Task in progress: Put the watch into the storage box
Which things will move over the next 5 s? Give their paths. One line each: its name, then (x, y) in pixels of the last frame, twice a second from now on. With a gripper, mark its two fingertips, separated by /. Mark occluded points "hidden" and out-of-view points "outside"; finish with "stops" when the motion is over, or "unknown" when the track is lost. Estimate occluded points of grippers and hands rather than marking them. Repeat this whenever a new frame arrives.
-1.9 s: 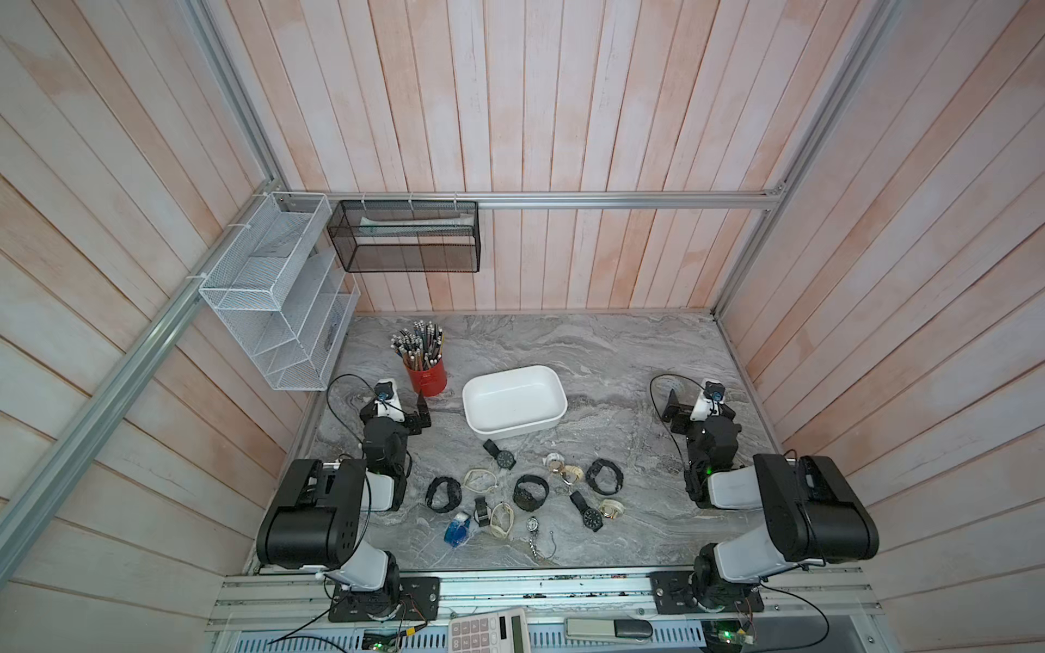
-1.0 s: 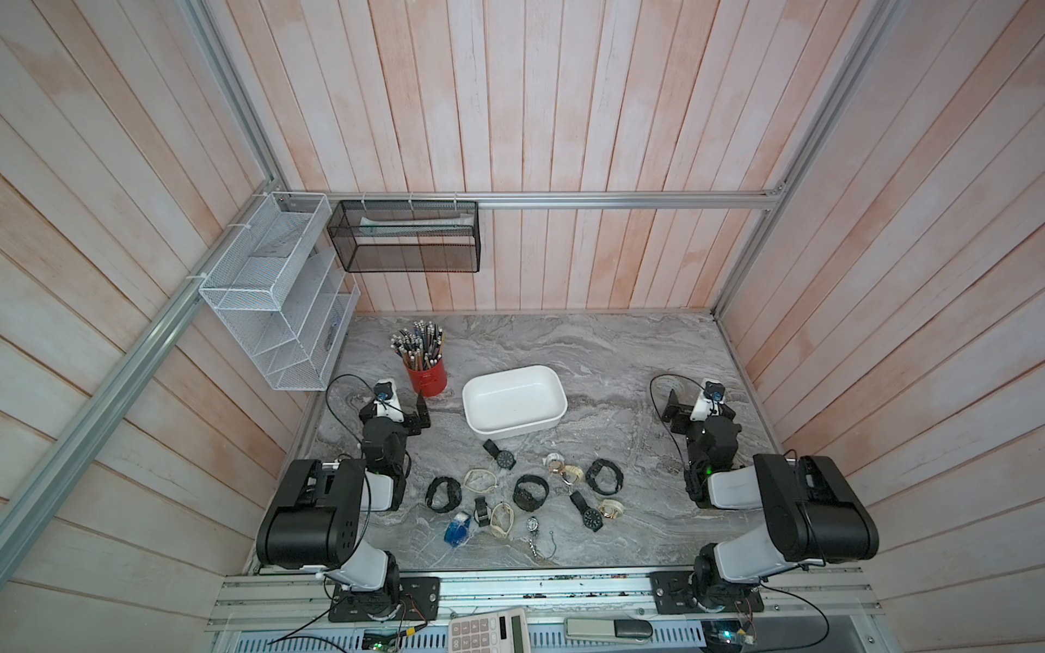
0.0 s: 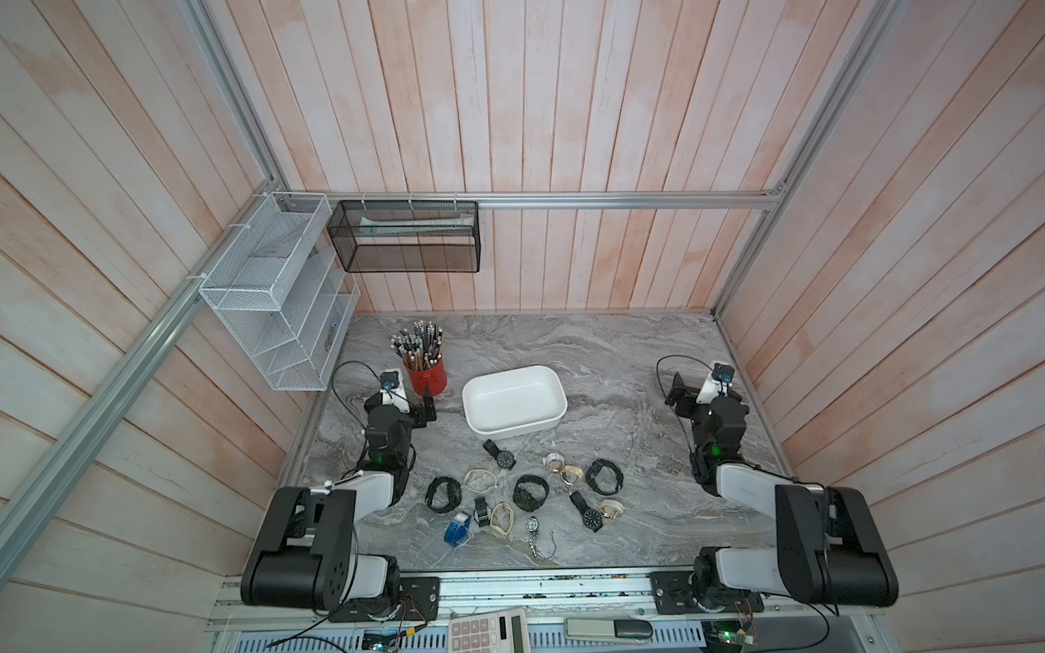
black watch: (604, 477) (604, 477) (604, 477) (604, 477) (606, 474) (609, 452) (584, 395) (546, 374) (536, 379) (531, 387) (532, 392)
robot's left gripper: (385, 388)/(426, 384) (386, 377)/(422, 364) (462, 396)/(494, 397) (474, 398)/(508, 402) (475, 397)/(509, 402) (475, 397)/(509, 402) (472, 400)/(506, 406) (460, 406)/(496, 410) (454, 407)/(490, 410) stops
robot's right gripper: (677, 374)/(718, 383) (672, 371)/(702, 385) (618, 426)/(641, 432) (610, 463)/(631, 468) (616, 470)/(627, 473) (620, 456)/(623, 457) (598, 389)/(601, 389) (554, 365)/(557, 365) (542, 380)/(545, 379) (538, 383)/(541, 382) (533, 379)/(543, 376)

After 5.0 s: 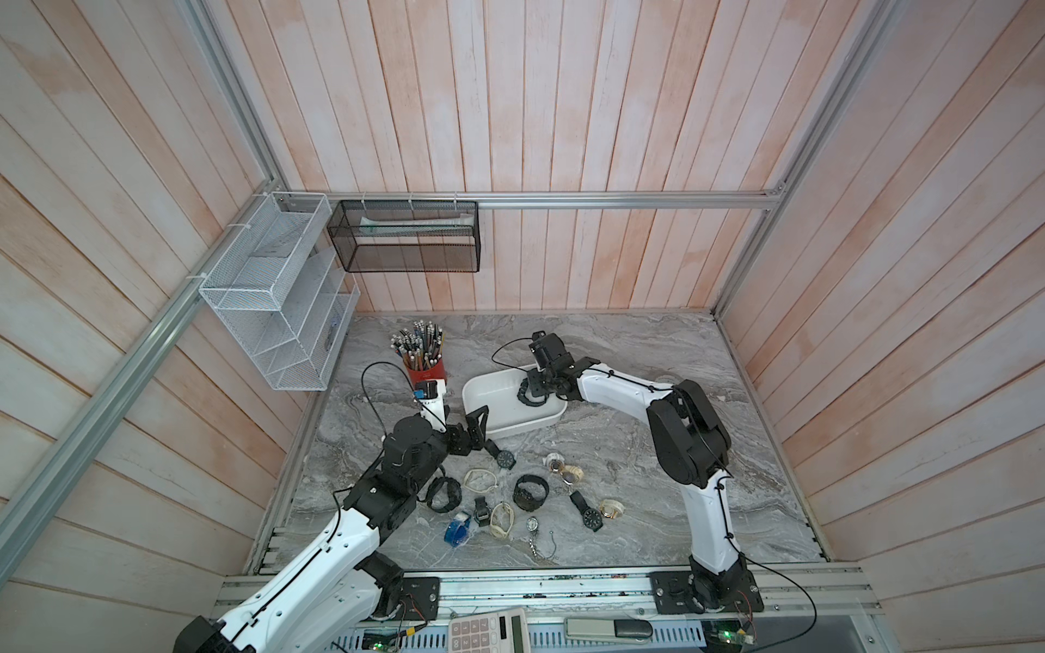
black watch: (442, 493) (442, 493) (442, 493) (442, 493) (442, 493) (442, 493) (445, 486) (456, 455) (478, 408) (491, 396) (500, 391)
robot's left gripper: (450, 407)/(487, 409) (452, 408)/(489, 410) (439, 427)/(474, 423) (425, 473)/(450, 461) (422, 494)/(439, 482) (421, 504)/(434, 494) (431, 496)/(433, 494) (438, 462)/(439, 461) (465, 413)/(466, 413) (486, 392)/(487, 392) (490, 392)/(491, 391)
robot's right gripper: (533, 380)/(543, 377) (539, 358)/(570, 352) (547, 371)/(580, 365) (551, 368)/(583, 362) (552, 367)/(585, 362) (553, 367)/(585, 361) (554, 367)/(586, 362) (556, 369)/(588, 363) (565, 372)/(598, 368) (578, 370)/(611, 367) (581, 371)/(614, 369)

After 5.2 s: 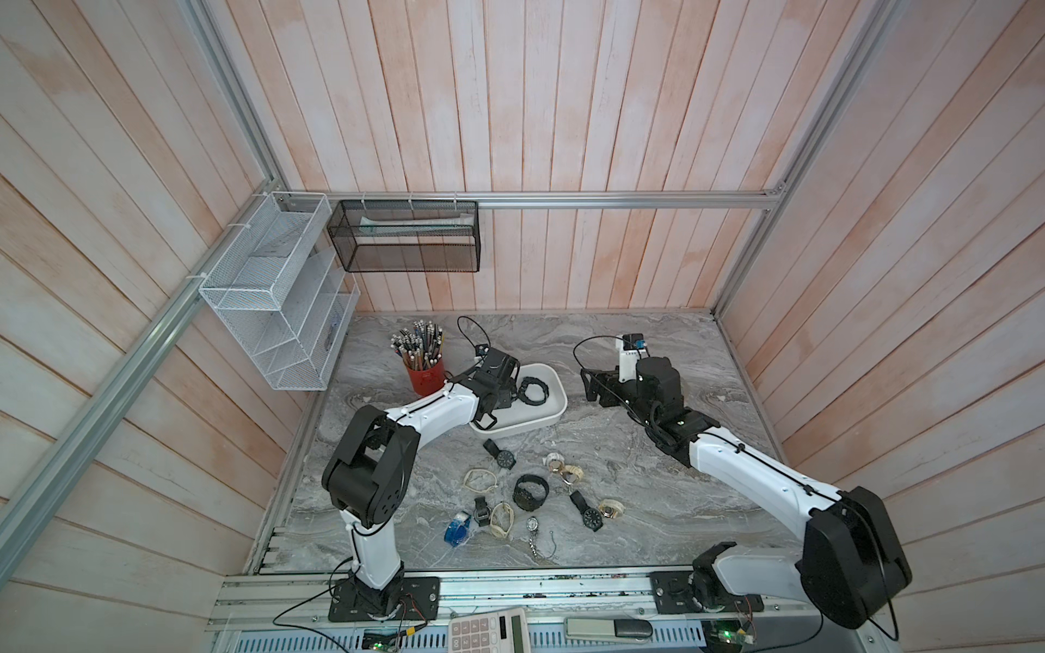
robot's left gripper: (490, 394)/(491, 394) (489, 401)/(495, 400) (485, 385)/(518, 381) (477, 401)/(513, 401) (479, 393)/(514, 395) (480, 393)/(516, 396) (479, 396)/(515, 399) (478, 398)/(514, 401) (475, 397)/(511, 400) stops
robot's right gripper: (582, 371)/(615, 369) (584, 371)/(617, 369) (585, 373)/(619, 371) (591, 388)/(624, 387) (592, 447)/(623, 443) (595, 486)/(623, 485) (601, 506)/(626, 504) (607, 504)/(619, 503) (604, 480)/(613, 480) (594, 464)/(619, 463) (604, 506)/(627, 505)

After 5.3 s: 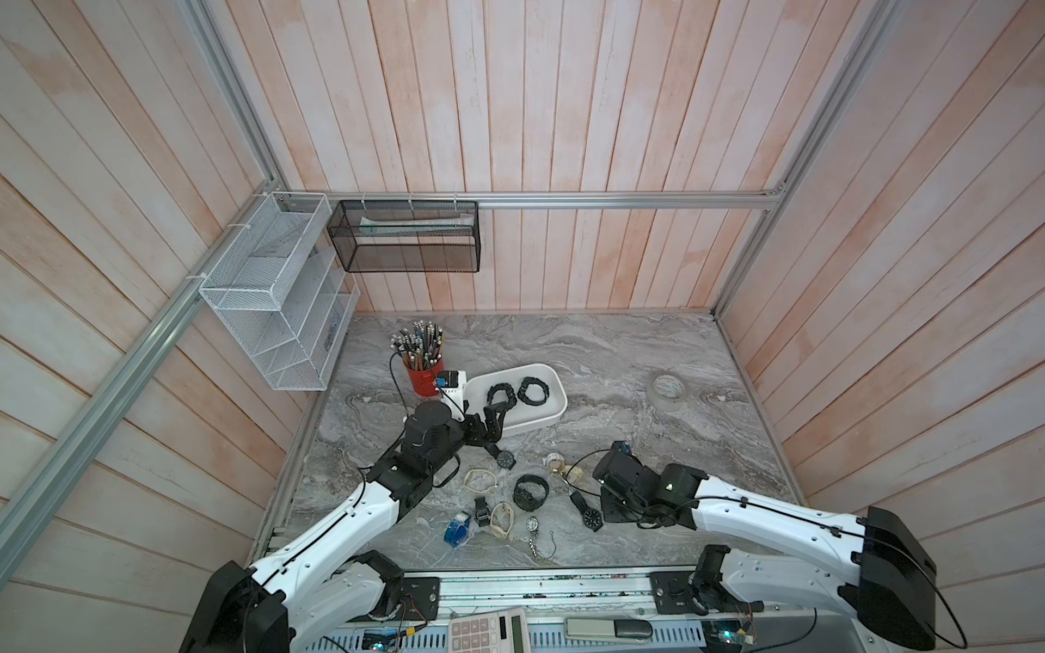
robot's left gripper: (469, 402)/(506, 405) (466, 402)/(503, 404) (453, 413)/(491, 414) (446, 424)/(485, 424) (444, 426)/(484, 426) (445, 428)/(484, 427) (445, 432)/(483, 430) (449, 439)/(484, 435) (471, 462)/(496, 461) (484, 472)/(504, 472) (488, 478)/(504, 478)
robot's right gripper: (604, 505)/(619, 504) (609, 477)/(615, 476) (584, 399)/(589, 399) (553, 379)/(558, 378) (545, 392)/(549, 391) (542, 401)/(548, 400) (532, 387)/(558, 380) (553, 381)/(587, 376) stops

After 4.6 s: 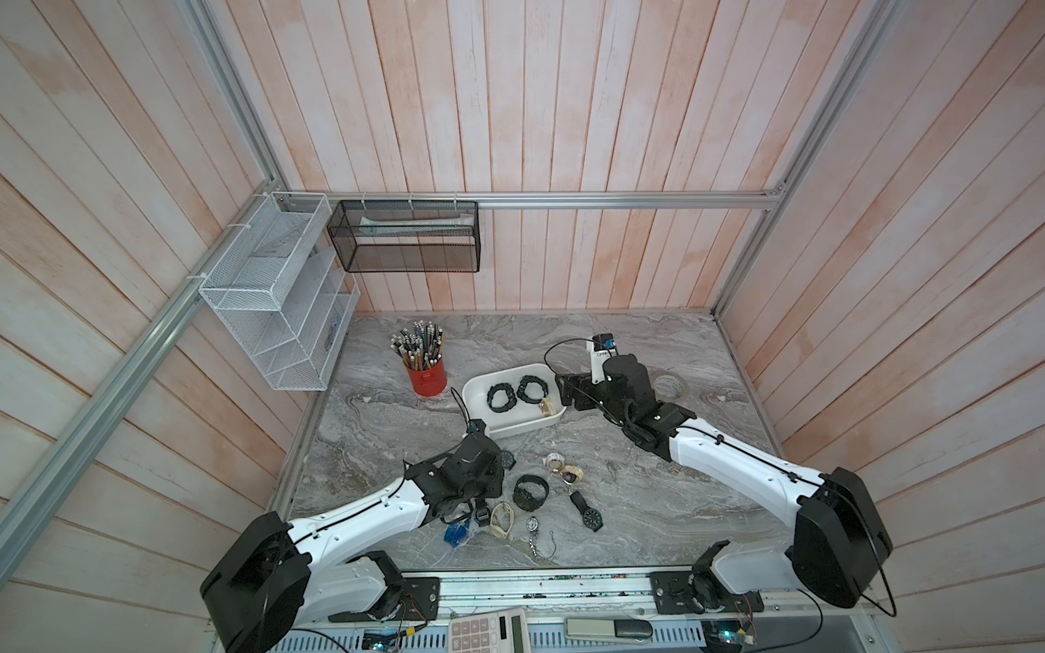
robot's left gripper: (484, 473)/(503, 474) (489, 479)/(502, 479) (495, 478)/(497, 478) (487, 454)/(488, 454) (490, 411)/(491, 411) (502, 389)/(502, 389) (500, 388)/(501, 388) (496, 390)/(497, 390) (495, 390)/(502, 390) (485, 377)/(516, 378) (462, 408)/(498, 409)
robot's right gripper: (556, 377)/(591, 373) (559, 379)/(593, 375) (560, 381)/(595, 377) (562, 383)/(596, 379) (565, 383)/(599, 379) (573, 381)/(608, 379) stops

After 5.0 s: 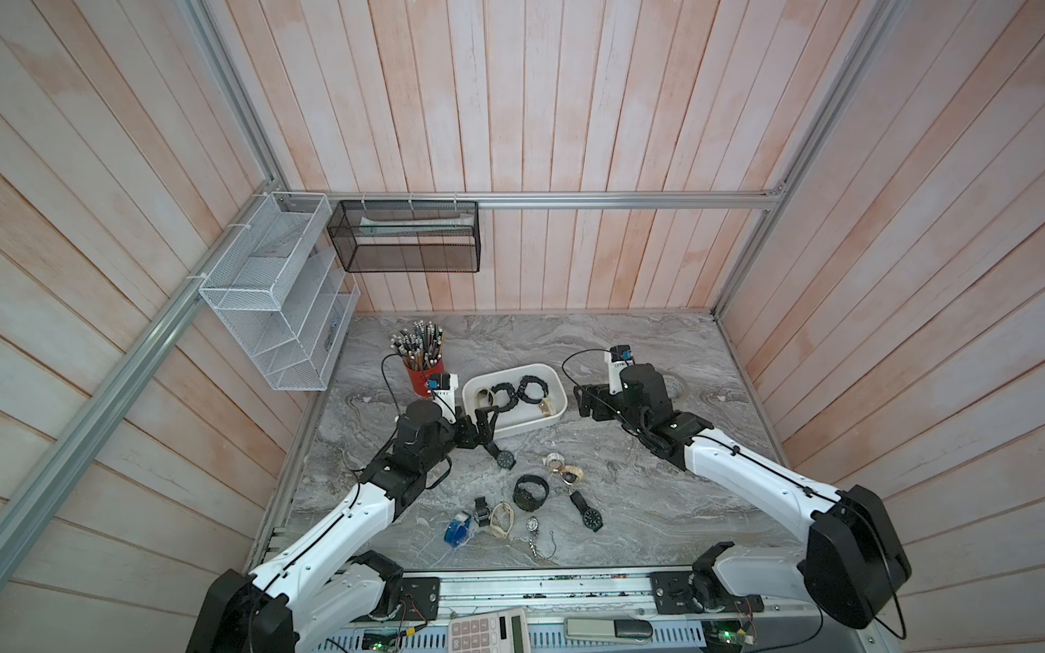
gold watch: (572, 473) (572, 473) (572, 473) (573, 471) (578, 460) (580, 428) (545, 398) (534, 402) (531, 410) stops
robot's right gripper: (575, 389)/(609, 386) (575, 436)/(602, 429) (571, 464)/(591, 455) (572, 474)/(584, 468) (577, 467)/(582, 464) (581, 428)/(586, 426) (546, 393)/(551, 391) (536, 399)/(540, 397) (531, 409)/(537, 406) (531, 397)/(557, 386) (553, 403)/(584, 392)

